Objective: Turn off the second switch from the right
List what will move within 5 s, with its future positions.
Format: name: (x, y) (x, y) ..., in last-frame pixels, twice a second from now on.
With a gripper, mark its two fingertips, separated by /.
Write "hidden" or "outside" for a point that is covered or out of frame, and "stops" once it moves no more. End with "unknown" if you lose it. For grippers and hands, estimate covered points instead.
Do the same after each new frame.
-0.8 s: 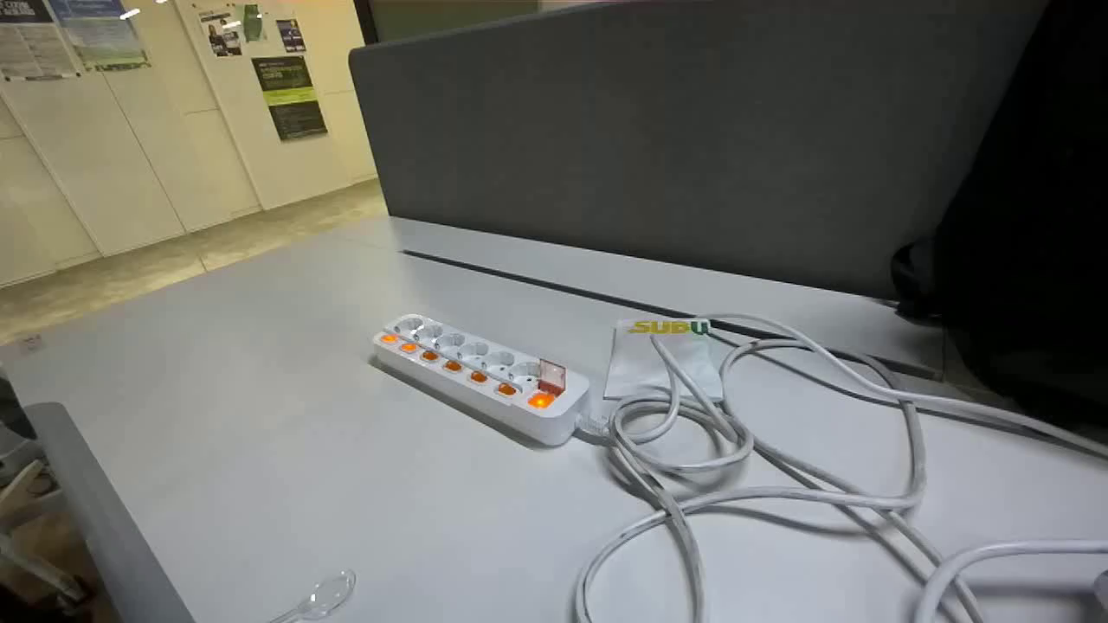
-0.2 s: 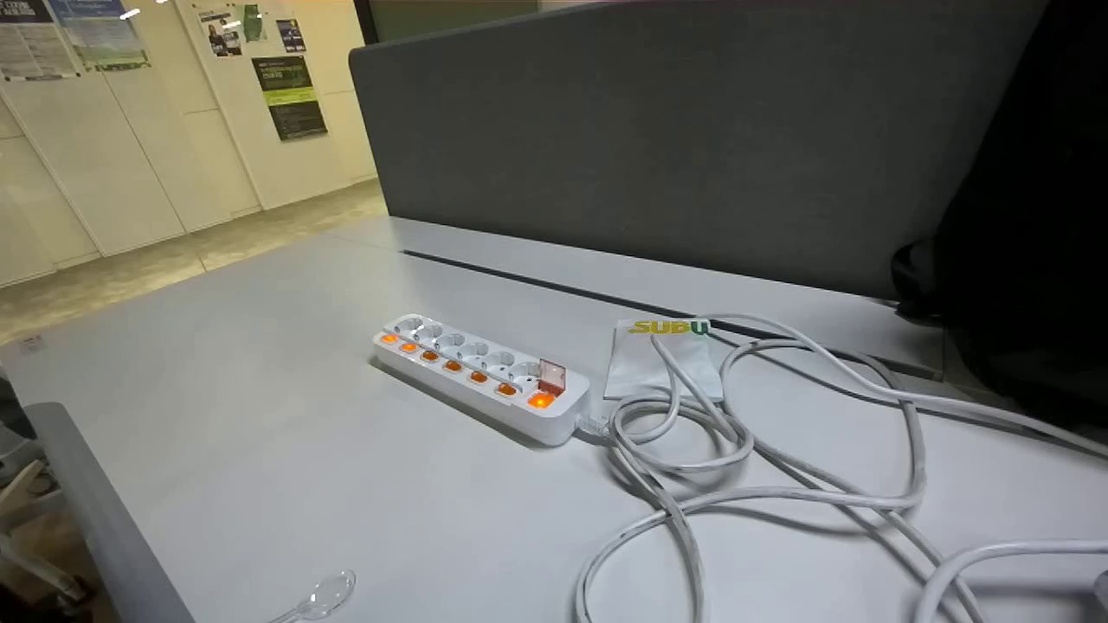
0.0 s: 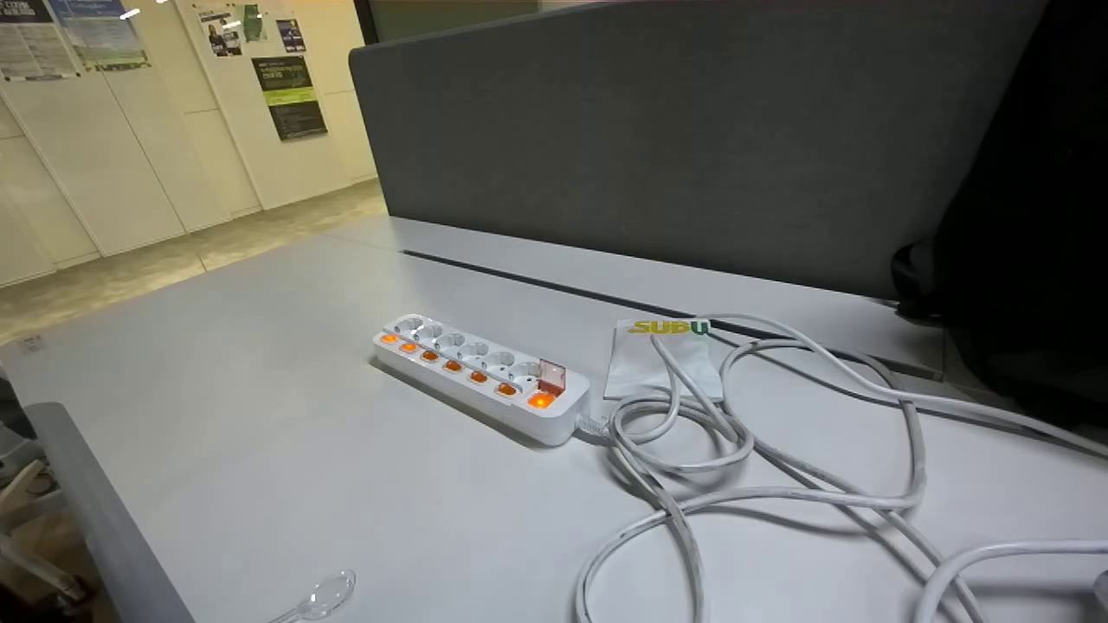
black robot gripper: outside outside (201, 95)/(265, 64) (291, 191)/(314, 185) (327, 254)/(331, 254) (358, 264)/(362, 263) (389, 274)/(394, 272) (412, 290)/(417, 286) (406, 324)/(409, 322) (400, 340)/(403, 338) (403, 342)/(406, 341)

